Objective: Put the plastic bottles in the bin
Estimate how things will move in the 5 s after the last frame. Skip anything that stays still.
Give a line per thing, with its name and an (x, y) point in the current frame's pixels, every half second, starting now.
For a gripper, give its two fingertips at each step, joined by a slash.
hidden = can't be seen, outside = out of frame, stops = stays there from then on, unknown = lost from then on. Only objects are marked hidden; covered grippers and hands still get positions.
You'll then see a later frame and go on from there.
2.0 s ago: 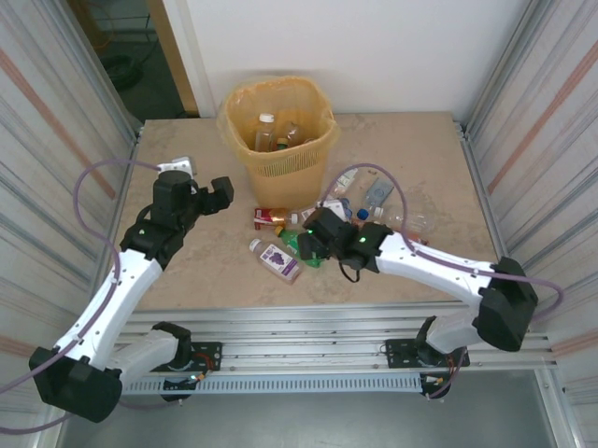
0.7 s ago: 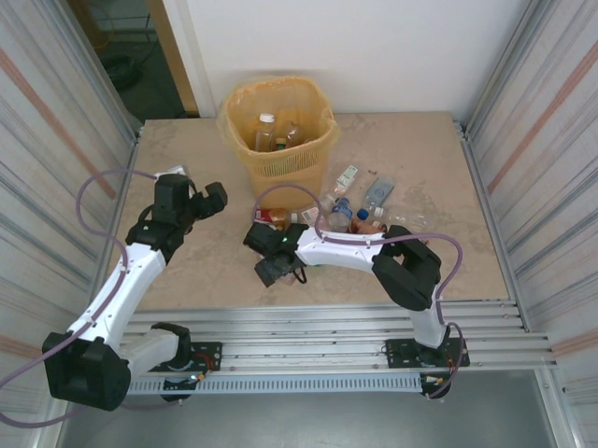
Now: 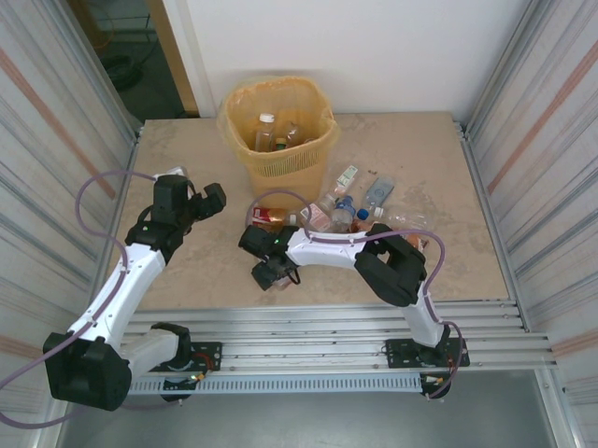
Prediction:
clear bottle with purple grape label: (274, 266) (273, 266) (271, 221) (296, 150) (299, 97) (291, 98) (282, 111) (284, 139) stops
robot's left gripper: (185, 204)/(216, 192) (184, 204)/(215, 191) (183, 205)/(214, 193) (183, 205)/(213, 192) (186, 204)/(216, 190) (190, 203)/(219, 190) (192, 203)/(221, 190) (192, 203)/(221, 190) (193, 204)/(222, 191) (195, 204)/(224, 192) (218, 205)/(250, 206)
robot's right gripper: (266, 278)/(286, 262) (266, 277)/(282, 265) (267, 235)/(287, 223) (289, 170)/(313, 161) (296, 113)/(321, 106) (281, 113)/(304, 104) (277, 126)/(298, 116) (274, 126)/(302, 113) (274, 116)/(304, 102) (298, 104)/(337, 91) (346, 153)/(386, 148)

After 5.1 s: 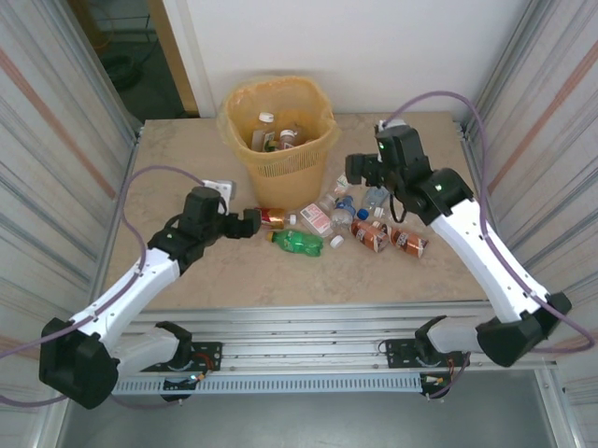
green soda bottle: (296, 242) (296, 242) (296, 242) (296, 244) (296, 247) (297, 251) (297, 247) (298, 227) (300, 199) (291, 154) (273, 100)
robot's left gripper: (223, 210)/(255, 214) (271, 227)/(292, 254) (294, 232)/(301, 262) (302, 227)/(306, 256) (301, 235)/(304, 260) (302, 245)/(303, 264) (305, 249)/(306, 268) (314, 218)/(317, 240) (307, 187)/(317, 209) (289, 147)/(306, 167) (267, 88)/(288, 103)
robot's right gripper: (356, 161)/(395, 159) (383, 188)/(420, 196) (390, 191)/(426, 201) (393, 192)/(428, 203) (394, 191)/(429, 203) (396, 193)/(430, 206) (398, 194)/(432, 208) (400, 197)/(433, 212) stops

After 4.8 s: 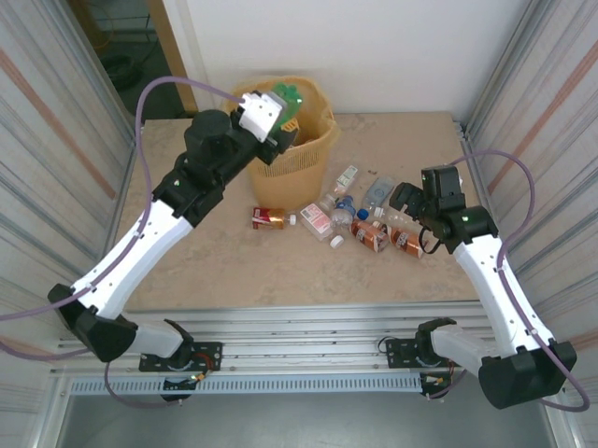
green soda bottle: (277, 111) (267, 83) (288, 97) (291, 120) (291, 129) (292, 135) (293, 140) stops
robot's left gripper: (271, 103)/(292, 120) (263, 75)/(284, 87) (280, 86)/(299, 97) (288, 110)/(304, 121) (289, 123)/(304, 135) (287, 125)/(306, 140) (283, 121)/(307, 141) (282, 116)/(307, 136) (266, 93)/(296, 115) (252, 137)/(283, 156) (245, 167)/(276, 181)
robot's right gripper: (402, 197)/(434, 213) (403, 196)/(435, 213) (405, 196)/(437, 214) (411, 201)/(444, 218) (412, 201)/(445, 219) (412, 201)/(445, 219) (414, 201)/(447, 219) (415, 200)/(448, 219) (411, 209)/(443, 226) (404, 217)/(433, 229) (397, 220)/(424, 231)

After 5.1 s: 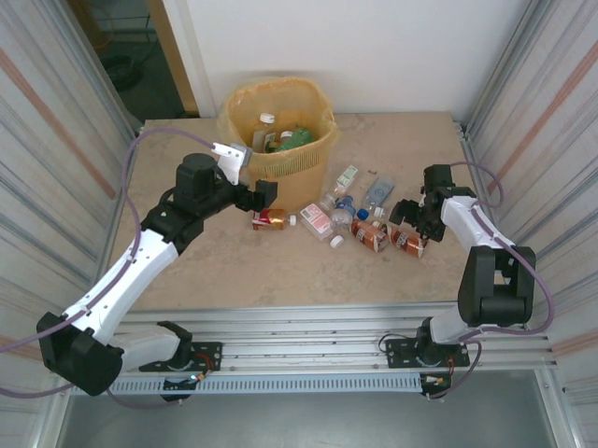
brown-label coffee bottle: (403, 240) (397, 244) (396, 247) (395, 248) (395, 250) (395, 241) (388, 210) (375, 185) (363, 178) (351, 170) (328, 147)
robot's left gripper: (245, 169)/(275, 182) (244, 169)/(275, 182) (244, 168)/(275, 181) (244, 168)/(275, 180) (245, 166)/(276, 178) (246, 162)/(277, 171) (277, 163)/(302, 173) (333, 154)/(350, 168) (363, 158)/(375, 171) (365, 161)/(371, 167) (334, 129)/(341, 137)
robot's right gripper: (396, 221)/(423, 232) (393, 232)/(418, 244) (389, 244)/(413, 257) (382, 249)/(406, 261) (382, 254)/(401, 263) (387, 253)/(402, 259) (378, 225)/(393, 228) (365, 202)/(379, 200) (352, 197)/(367, 193) (344, 199)/(370, 191) (352, 195)/(385, 187)

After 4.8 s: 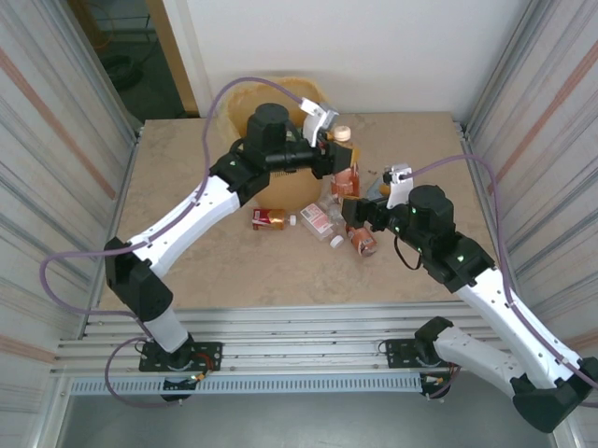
brown-label coffee bottle: (344, 164) (305, 120) (259, 91) (256, 108) (257, 137) (254, 145) stops
robot's left gripper: (351, 145)/(357, 152) (306, 96)/(317, 105) (255, 67)/(268, 72) (255, 94)/(266, 96) (248, 100)/(268, 104) (249, 98)/(272, 103) (238, 89)/(273, 99) (225, 129)/(259, 136) (222, 152)/(255, 155) stops
robot's right gripper: (346, 197)/(379, 188) (356, 196)/(390, 189) (363, 198)/(398, 194) (364, 201)/(399, 198) (366, 200)/(401, 199) (368, 200)/(403, 200) (368, 205)/(403, 207) (365, 212)/(398, 217) (351, 228)/(381, 231) (350, 237)/(375, 239) (348, 243)/(371, 244)

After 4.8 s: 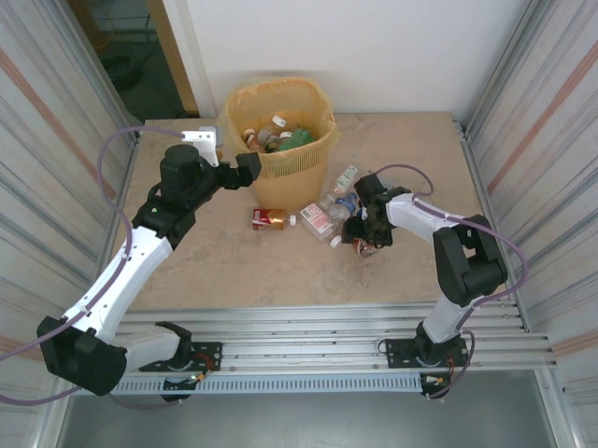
brown-label coffee bottle: (360, 235) (360, 236) (364, 236) (374, 223) (366, 199) (354, 177) (347, 175) (339, 169) (314, 136) (268, 89) (258, 109)
robot's left gripper: (223, 153)/(255, 154) (223, 155)/(255, 156) (223, 158)/(255, 158) (225, 158)/(256, 158) (250, 156)/(278, 160) (312, 153)/(331, 164) (340, 156)/(352, 165) (343, 156)/(349, 160) (312, 108)/(319, 113) (254, 54)/(264, 57) (252, 84)/(261, 84)
robot's right gripper: (349, 240)/(373, 242) (349, 246)/(367, 246) (357, 249)/(375, 248) (368, 238)/(386, 238) (361, 214)/(378, 213) (346, 201)/(362, 197) (339, 202)/(355, 196) (331, 203)/(357, 193) (341, 199)/(375, 188) (352, 200)/(387, 193) (353, 201)/(389, 195)

